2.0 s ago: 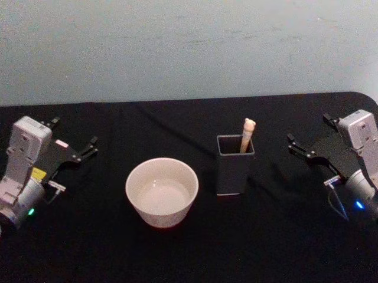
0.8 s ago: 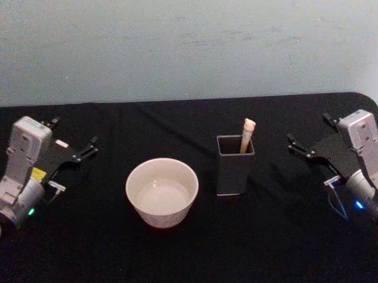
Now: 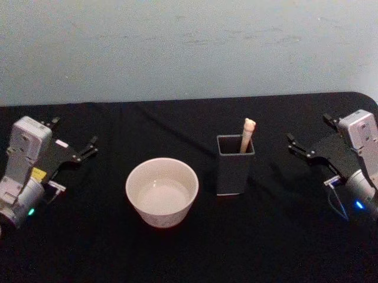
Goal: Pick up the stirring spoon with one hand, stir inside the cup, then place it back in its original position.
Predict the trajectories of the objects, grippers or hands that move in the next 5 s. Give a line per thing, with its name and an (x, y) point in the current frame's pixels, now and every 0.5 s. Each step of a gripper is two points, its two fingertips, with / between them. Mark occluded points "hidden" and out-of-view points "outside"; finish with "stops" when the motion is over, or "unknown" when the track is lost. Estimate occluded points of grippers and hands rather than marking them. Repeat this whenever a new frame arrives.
metal spoon with beige handle: (242, 152) (242, 152) (242, 152) (242, 152) (242, 152) (242, 152) (242, 152) (242, 144) (241, 132) (238, 117) (221, 100)
robot's right gripper: (292, 137)/(326, 118) (291, 135)/(325, 116) (273, 140)/(302, 119) (250, 147)/(274, 127) (234, 139)/(258, 120) (231, 139)/(255, 120) (235, 135)/(251, 122) (242, 131)/(247, 127) (240, 126)/(245, 122) (246, 91)/(251, 86) (229, 71)/(234, 66)

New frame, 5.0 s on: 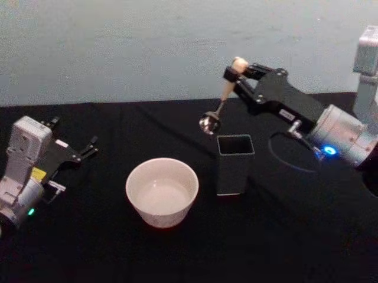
metal spoon with beige handle: (224, 97) (186, 138) (167, 162) (166, 168) (169, 169) (175, 176) (163, 181) (159, 175) (167, 167) (173, 173) (169, 183)
robot's right gripper: (233, 70)/(238, 65) (182, 109)/(186, 103) (163, 146)/(167, 139) (155, 152)/(158, 145) (158, 150)/(161, 143) (171, 157)/(174, 150) (158, 173)/(161, 165) (150, 155)/(154, 148) (159, 148)/(163, 141) (171, 152)/(175, 146) (163, 170)/(166, 163)

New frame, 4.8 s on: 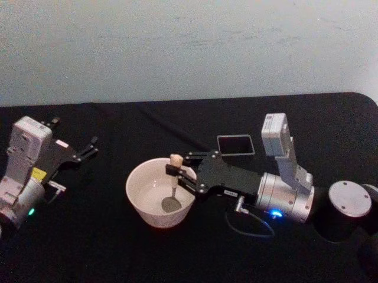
metal spoon with beige handle: (174, 183) (158, 182) (165, 168) (175, 165) (178, 182) (159, 186) (162, 165) (171, 166) (176, 170) (171, 181) (167, 174)
robot's right gripper: (170, 166)/(173, 159) (153, 163)/(157, 156) (160, 149)/(164, 143) (171, 145)/(175, 139) (174, 164)/(177, 157) (154, 170)/(158, 163) (157, 147)/(161, 141) (164, 144)/(168, 138) (174, 150)/(178, 144) (163, 166)/(167, 159) (152, 154)/(155, 147)

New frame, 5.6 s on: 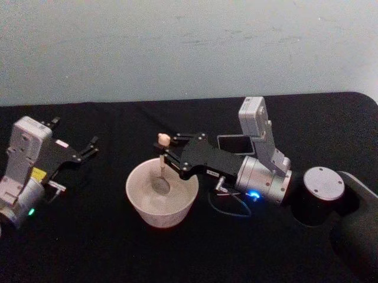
metal spoon with beige handle: (162, 165) (163, 157) (164, 148) (192, 121) (219, 107) (236, 118) (234, 137) (232, 150) (234, 153) (236, 152) (237, 152)
robot's right gripper: (158, 145)/(162, 139) (158, 146)/(162, 139) (161, 127)/(165, 121) (180, 93)/(185, 87) (222, 80)/(227, 74) (240, 92)/(245, 87) (234, 113)/(240, 109) (231, 131)/(236, 127) (232, 132)/(238, 129) (233, 132)/(239, 128) (226, 135)/(243, 124)

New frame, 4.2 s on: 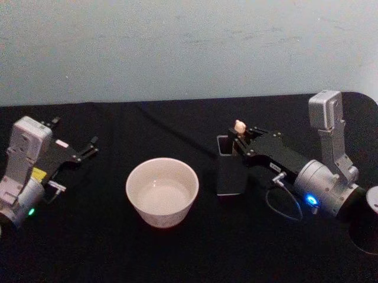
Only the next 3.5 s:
robot's right gripper: (233, 132)/(239, 128) (230, 133)/(240, 127) (223, 137)/(245, 123) (221, 134)/(250, 116) (260, 86)/(295, 70) (269, 133)/(302, 120) (264, 148)/(296, 136) (264, 147)/(296, 135)

